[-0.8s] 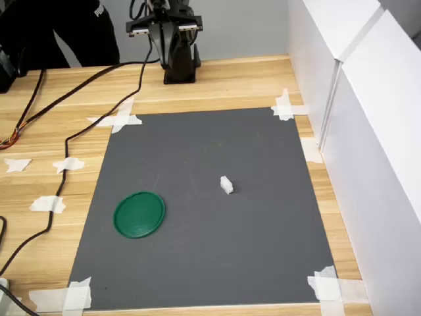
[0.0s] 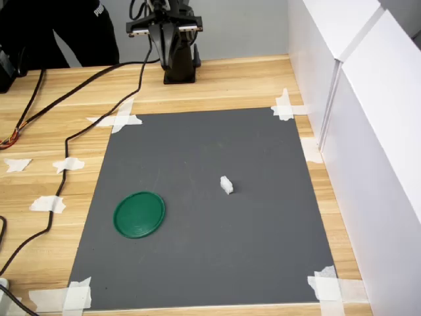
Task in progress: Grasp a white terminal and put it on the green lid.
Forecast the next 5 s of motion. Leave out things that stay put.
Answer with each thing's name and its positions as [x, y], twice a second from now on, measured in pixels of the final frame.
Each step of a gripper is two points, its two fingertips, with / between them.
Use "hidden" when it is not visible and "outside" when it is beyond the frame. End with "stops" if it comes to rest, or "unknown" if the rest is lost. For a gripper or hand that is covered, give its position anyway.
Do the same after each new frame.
gripper: [167, 70]/[167, 70] [163, 57]/[163, 57] [200, 35]/[196, 37] [217, 52]/[178, 74] [253, 92]/[219, 118] [243, 136]/[215, 161] [245, 153]/[219, 178] [249, 154]/[221, 180] [237, 159]/[209, 185] [239, 167]/[212, 193] [240, 171]/[214, 197]

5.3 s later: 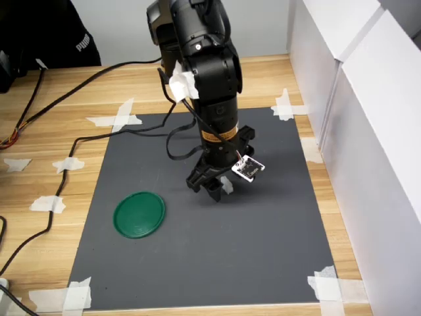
white terminal: [226, 185] [226, 181] [206, 163] [149, 164] [139, 190] [136, 201] stops
gripper: [239, 172]/[214, 198] [228, 183]/[224, 187] [211, 156]/[207, 160] [147, 164]/[141, 167] [145, 193]/[140, 197] [140, 201]/[134, 204] [149, 192]/[122, 211] [144, 152]/[108, 165] [114, 45]/[114, 45] [150, 53]/[150, 53] [167, 64]/[167, 64]

